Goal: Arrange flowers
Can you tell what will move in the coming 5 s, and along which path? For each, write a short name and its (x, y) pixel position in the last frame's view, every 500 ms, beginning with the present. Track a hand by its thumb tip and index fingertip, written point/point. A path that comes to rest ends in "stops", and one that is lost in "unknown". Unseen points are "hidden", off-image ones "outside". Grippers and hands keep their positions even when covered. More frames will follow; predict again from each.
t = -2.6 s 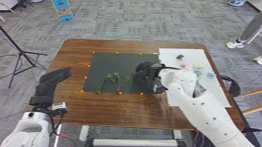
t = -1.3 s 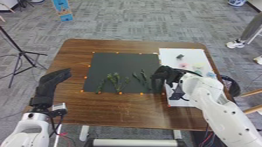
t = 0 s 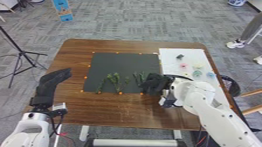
white flower: (186, 74) hidden hidden (188, 71) (188, 71) (188, 71) (188, 71) (188, 71) (188, 70) (178, 60) (143, 52)
left robot hand: (71, 75)/(70, 69) (71, 75)/(70, 69) (72, 75)/(70, 69) (72, 73)/(71, 66) (72, 72)/(71, 66) (72, 73)/(72, 67) (73, 74)/(72, 68) (73, 75)/(72, 69) (73, 76)/(72, 69) (70, 75)/(68, 69) (61, 73)/(58, 67)
right robot hand: (139, 86)/(145, 88) (145, 88)/(149, 90) (173, 83)/(178, 77) (186, 62)/(193, 54) (185, 65)/(192, 58) (184, 69)/(191, 63) (183, 74)/(189, 67) (183, 76)/(188, 70) (186, 73)/(188, 68) (176, 63)/(179, 58) (140, 56)/(144, 50)

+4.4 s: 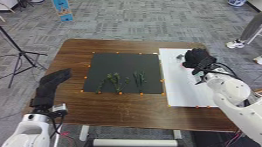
white flower: (185, 62) (150, 54) (117, 50) (93, 64) (89, 73) (90, 75) (91, 76) (91, 76) (92, 79) (90, 79) (88, 79)
left robot hand: (71, 76)/(70, 69) (63, 74)/(60, 67) (56, 73)/(52, 66) (55, 74)/(52, 68) (61, 72)/(58, 66) (67, 68)/(64, 62) (68, 73)/(67, 67) (71, 72)/(70, 65) stops
right robot hand: (183, 64)/(186, 60) (147, 57)/(151, 52) (115, 54)/(118, 49) (92, 68)/(94, 63) (88, 76)/(89, 70) (89, 78)/(89, 72) (90, 78)/(90, 73) (90, 78)/(90, 73) (91, 78)/(91, 73) (88, 78)/(92, 73) (85, 77)/(92, 72)

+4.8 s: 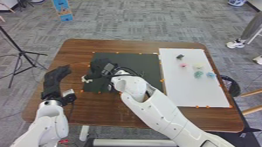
white flower: (87, 79) (89, 78) (91, 78) (93, 78) (93, 79) (91, 81) (89, 83) stops
left robot hand: (71, 72)/(69, 65) (71, 72)/(69, 65) (71, 72)/(69, 65) (71, 72)/(69, 65) (71, 71)/(69, 65) (71, 71)/(69, 65) (70, 71)/(68, 65) (67, 70)/(66, 63) (64, 68)/(64, 61) (62, 65)/(61, 58) (61, 62)/(58, 55)
right robot hand: (85, 78)/(91, 71) (86, 77)/(92, 72) (88, 77)/(93, 72) (90, 77)/(95, 72) (91, 77)/(97, 72) (90, 78)/(97, 72) (89, 78)/(97, 71) (104, 64)/(112, 58) (128, 55)/(136, 50) (157, 61)/(166, 57) (186, 66)/(195, 63)

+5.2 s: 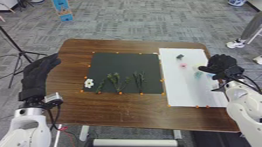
teal flower: (199, 74) (199, 74) (199, 74) (198, 73) (196, 72) (190, 70) (169, 65) (149, 60) (129, 57) (110, 61) (98, 69)
left robot hand: (61, 61)/(57, 54) (62, 62)/(59, 55) (63, 63)/(60, 56) (65, 63)/(62, 56) (65, 63)/(62, 56) (65, 64)/(62, 57) (62, 68)/(59, 61) (58, 72)/(56, 66) (57, 75)/(55, 69) (64, 70)/(62, 64) (70, 68)/(68, 62)
right robot hand: (198, 68)/(207, 65) (196, 70)/(206, 67) (194, 72)/(205, 69) (192, 73)/(203, 70) (192, 72)/(201, 68) (188, 71)/(195, 66) (168, 66)/(174, 61) (148, 61)/(152, 56) (128, 59)/(131, 53) (110, 64)/(112, 58) (102, 69)/(104, 63)

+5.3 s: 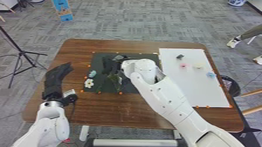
left robot hand: (73, 69)/(71, 62) (73, 64)/(72, 57) (75, 54)/(75, 47) (72, 35)/(70, 27) (39, 56)/(38, 48) (40, 61)/(38, 53) (41, 65)/(38, 58) (43, 69)/(39, 62) (47, 71)/(43, 64) stops
right robot hand: (102, 72)/(104, 65) (103, 68)/(106, 62) (106, 63)/(110, 59) (114, 63)/(114, 60) (107, 77)/(101, 75) (102, 82)/(97, 79) (97, 86)/(93, 83) (94, 89)/(91, 86) (95, 90)/(92, 87) (98, 90)/(96, 86) (99, 89)/(96, 85)

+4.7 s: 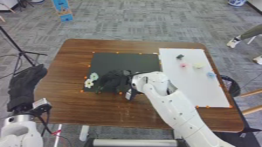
right robot hand: (100, 89)/(98, 85) (97, 88)/(94, 85) (94, 87)/(93, 83) (94, 88)/(93, 83) (97, 89)/(95, 84) (102, 89)/(100, 86) (100, 89)/(99, 86) (98, 87)/(96, 83) (94, 79)/(92, 75) (90, 77)/(90, 72) (95, 81)/(94, 74)

